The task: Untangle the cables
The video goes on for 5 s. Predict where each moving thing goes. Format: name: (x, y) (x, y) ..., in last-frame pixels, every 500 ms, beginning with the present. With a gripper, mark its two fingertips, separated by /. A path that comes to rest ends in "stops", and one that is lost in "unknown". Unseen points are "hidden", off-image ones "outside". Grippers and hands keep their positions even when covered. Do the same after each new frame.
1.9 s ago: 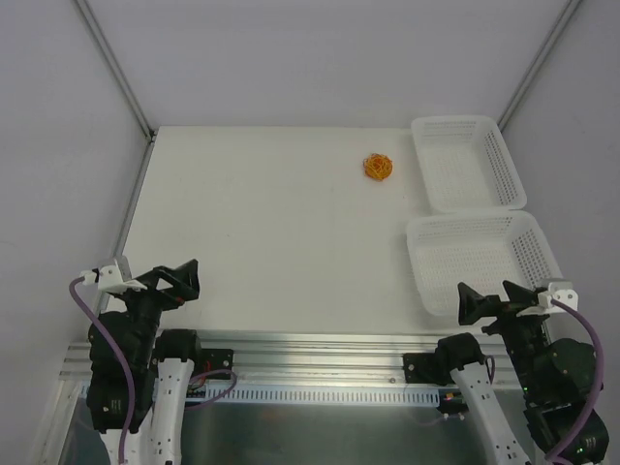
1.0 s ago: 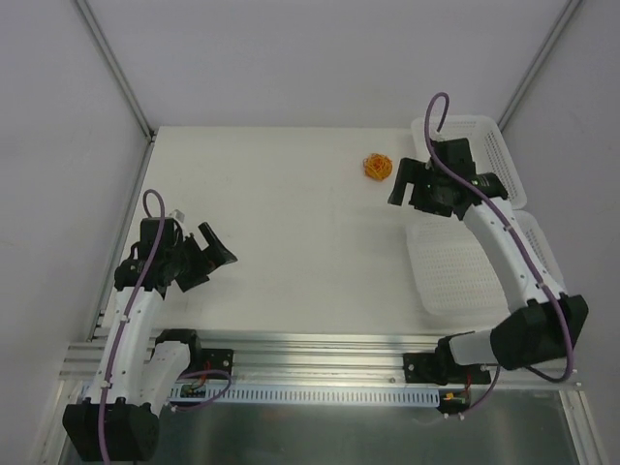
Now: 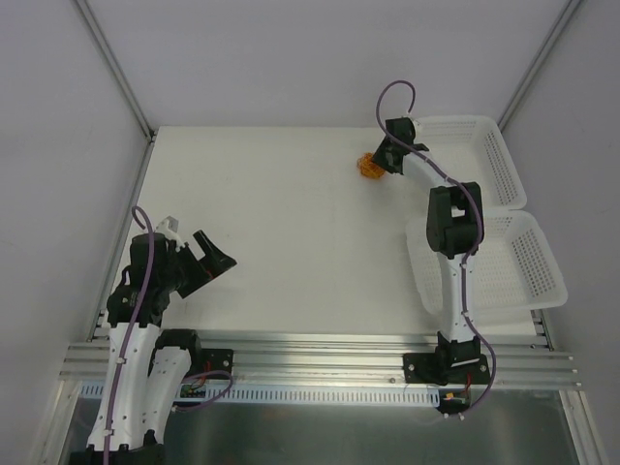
tangled red-orange cable bundle: (371, 166) (332, 219) (299, 270) (298, 270) (298, 271) (297, 272) (297, 273) (339, 226) (354, 267) (358, 269) (339, 273)
thin yellow-orange cable: (371, 166) (332, 219) (299, 270) (298, 270) (298, 271) (296, 272) (295, 273) (276, 239) (266, 264) (245, 242) (232, 234)
thin orange cable: (371, 166) (332, 219) (299, 270) (298, 270) (298, 271) (297, 272) (297, 273) (339, 226) (354, 267) (358, 269) (339, 273)
thin yellow cable: (371, 166) (332, 219) (299, 270) (298, 270) (298, 271) (297, 272) (297, 273) (339, 226) (354, 267) (358, 269) (339, 273)
robot's left gripper: (208, 278)/(234, 260) (216, 281)/(242, 265) (238, 287)/(265, 278) (268, 275)/(295, 273) (283, 276)/(293, 276) (287, 282)/(288, 282) (282, 275)/(283, 275) (239, 246)/(240, 246) (214, 267)/(215, 267) (173, 228)/(174, 227) (159, 217)/(160, 217)
robot's right gripper: (375, 162)/(381, 165) (337, 218)/(337, 218) (300, 271)/(321, 263) (321, 268)/(343, 265) (316, 266)/(336, 266) (308, 269)/(322, 270) (310, 271)/(310, 271) (357, 223)/(357, 223) (372, 263)/(372, 263) (376, 265)/(377, 265) (362, 269)/(377, 268)

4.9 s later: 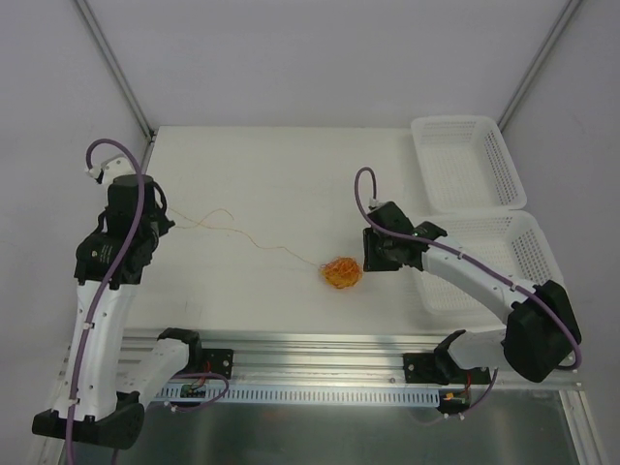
tangled red-orange cable bundle: (341, 272) (325, 276) (326, 277) (326, 277) (325, 277) (333, 277) (341, 275) stops
thin yellow-orange cable: (231, 232) (244, 251) (243, 262) (242, 266) (241, 267) (233, 257) (232, 243) (246, 234) (277, 233) (284, 234) (301, 220)
thin orange cable: (341, 272) (325, 276) (326, 277) (326, 277) (325, 277) (333, 277) (341, 276) stops
thin yellow cable: (341, 272) (325, 276) (326, 277) (326, 277) (325, 277) (333, 277) (341, 276) stops
robot's left gripper: (155, 217)/(156, 217) (198, 247)/(199, 246) (195, 265)/(223, 256) (245, 249)/(273, 255) (275, 243)/(290, 251) (280, 244)/(280, 244) (208, 193)/(209, 193) (240, 196)/(241, 196) (264, 201)/(265, 201) (264, 201)/(265, 200) (248, 215)/(270, 201)
robot's right gripper: (365, 268)/(375, 268) (321, 260)/(348, 254) (320, 281)/(340, 275) (327, 282)/(338, 277) (325, 283)/(335, 279) (334, 281)/(336, 280) (346, 276)/(348, 276) (313, 252)/(334, 245) (275, 244)/(292, 234) (276, 239)/(279, 238) (304, 227)/(304, 227)

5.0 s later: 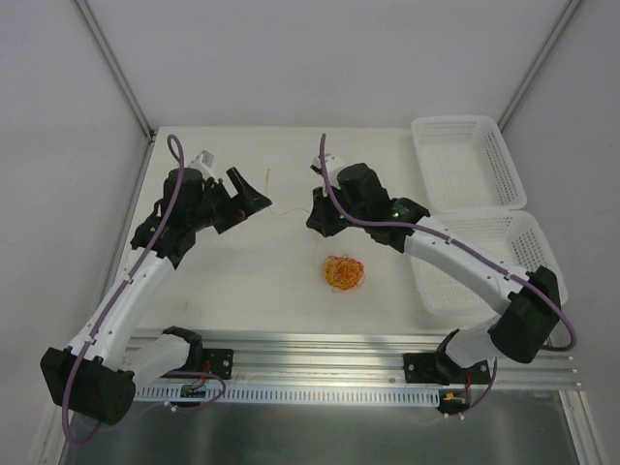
tangled red-orange cable bundle: (344, 272) (344, 272) (344, 272) (344, 272) (344, 272) (344, 272) (341, 274) (333, 277) (330, 279) (329, 278) (319, 277)
thin yellow-orange cable: (302, 219) (397, 160) (453, 153) (462, 169) stops
thin orange cable: (343, 273) (343, 273) (343, 273) (343, 273) (343, 273) (343, 273) (339, 274) (331, 277) (327, 279) (326, 278) (316, 278)
thin yellow cable: (343, 273) (343, 273) (343, 273) (343, 273) (343, 273) (343, 273) (339, 274) (331, 277) (327, 279) (326, 278) (316, 278)
robot's left gripper: (247, 215)/(270, 201) (241, 241)/(268, 236) (243, 255)/(270, 249) (249, 262)/(276, 255) (276, 259)/(303, 257) (314, 266)/(338, 270) (325, 275)/(326, 275) (316, 279)/(317, 280) (312, 281)/(313, 282) (310, 280)/(311, 280) (304, 279)/(305, 279)
robot's right gripper: (308, 223)/(308, 223) (405, 159)/(405, 159) (463, 141)/(463, 141) (464, 166)/(483, 173) (418, 176)/(442, 183) (363, 257)/(381, 259) (347, 260)/(364, 261) (341, 266)/(353, 265) (324, 266)/(333, 259) (321, 264)/(323, 263) (329, 260)/(329, 260)

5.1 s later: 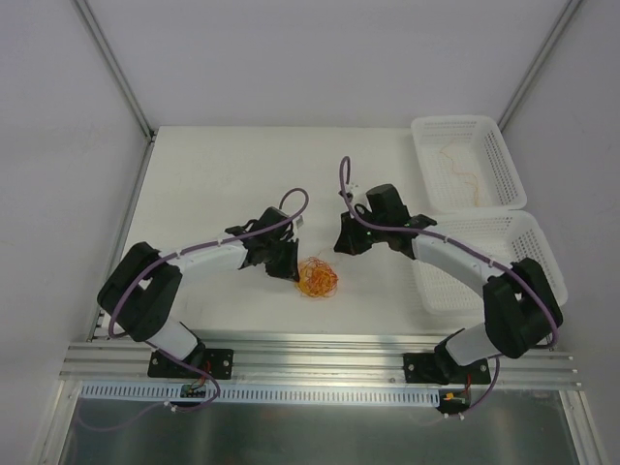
tangled red-orange cable bundle: (317, 277) (291, 268) (282, 247) (293, 239) (294, 260) (295, 265) stops
thin orange cable: (313, 278) (282, 269) (253, 247) (221, 239) (234, 240) (249, 260) (249, 260) (249, 260) (253, 245) (264, 219) (275, 227)
thin yellow cable: (313, 278) (282, 269) (253, 247) (221, 239) (234, 240) (249, 260) (249, 260) (249, 260) (253, 246) (264, 222) (274, 231)
robot's left gripper: (298, 278)/(299, 279) (266, 267)/(267, 267) (235, 258)/(236, 258) (197, 251)/(198, 251) (229, 240)/(232, 239) (241, 236)/(267, 232) (235, 251)/(257, 243) (246, 252)/(258, 248) (253, 244)/(254, 244) (263, 204)/(264, 204) (277, 214)/(278, 214)
robot's right gripper: (335, 249)/(335, 249) (361, 228)/(361, 228) (383, 179)/(383, 179) (390, 173)/(390, 173) (356, 238)/(365, 237) (328, 240)/(350, 233) (315, 256)/(341, 244) (320, 263)/(346, 252) (314, 265)/(339, 254) (302, 244)/(325, 236) (291, 215)/(310, 211)

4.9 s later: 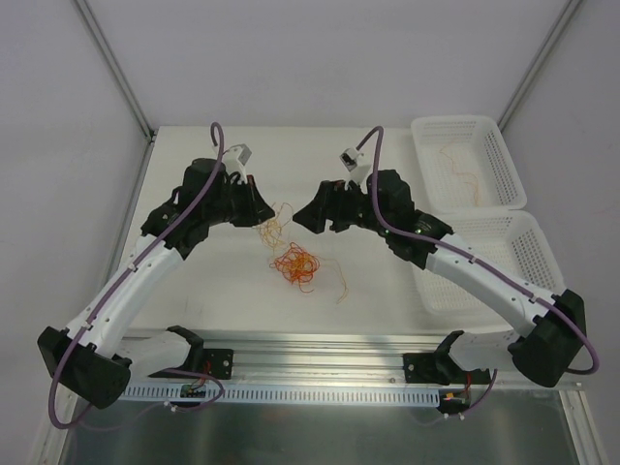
tangled red-orange cable bundle: (295, 265) (295, 265) (296, 265) (300, 266) (299, 267) (263, 258) (229, 257) (229, 257) (233, 256) stops
thin orange cable: (273, 226) (280, 231) (309, 211) (338, 215) (336, 217) (336, 203) (371, 202) (378, 220) (366, 231) (348, 220) (352, 227)
thin yellow cable: (272, 230) (278, 234) (290, 226) (325, 243) (325, 241) (296, 222) (301, 229) (342, 267) (354, 281) (336, 255) (340, 240)
robot's left gripper: (273, 212)/(274, 212) (283, 215)/(284, 215) (272, 231)/(276, 231) (270, 248)/(294, 248) (290, 253)/(311, 254) (265, 250)/(266, 250) (209, 256)/(209, 255) (198, 256)/(199, 253) (232, 241)/(261, 232) (274, 245)/(302, 252) (299, 249)/(325, 265)
robot's right gripper: (294, 217)/(314, 212) (293, 218)/(298, 217) (344, 195)/(344, 195) (363, 183)/(363, 183) (356, 190)/(356, 190) (389, 179)/(389, 179) (450, 170)/(450, 170) (468, 176)/(468, 176) (383, 188)/(383, 188) (366, 185)/(366, 185) (370, 211)/(370, 211)

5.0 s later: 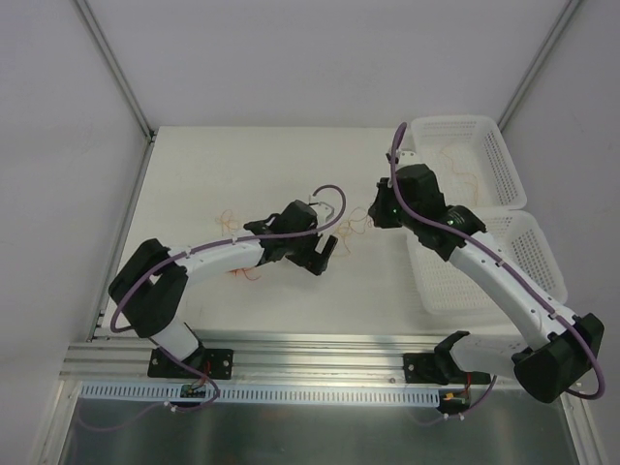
thin orange cable: (352, 227) (351, 231) (351, 231) (345, 215) (350, 206) (377, 211) (408, 210) (462, 210) (462, 187) (449, 147) (454, 155)
thin yellow cable: (340, 240) (337, 242) (335, 243) (280, 211) (236, 197) (224, 214) (215, 222) (187, 237) (191, 222) (213, 206) (231, 211)
robot's left gripper: (299, 250)/(325, 266) (300, 235)/(326, 244) (310, 238)/(323, 242) (267, 215)/(268, 215) (167, 198)/(168, 198) (149, 218)/(150, 217) (138, 230)/(138, 229) (130, 241)/(131, 240) (150, 216)/(151, 215) (182, 182)/(183, 182) (222, 197)/(223, 197)
robot's right gripper: (370, 211)/(370, 211) (371, 222)/(371, 222) (370, 227)/(370, 227) (390, 225)/(390, 225) (435, 222)/(435, 222) (471, 211)/(471, 211) (485, 207)/(485, 207) (513, 208)/(513, 208) (493, 175)/(493, 175) (490, 106)/(490, 106) (479, 121)/(480, 121)

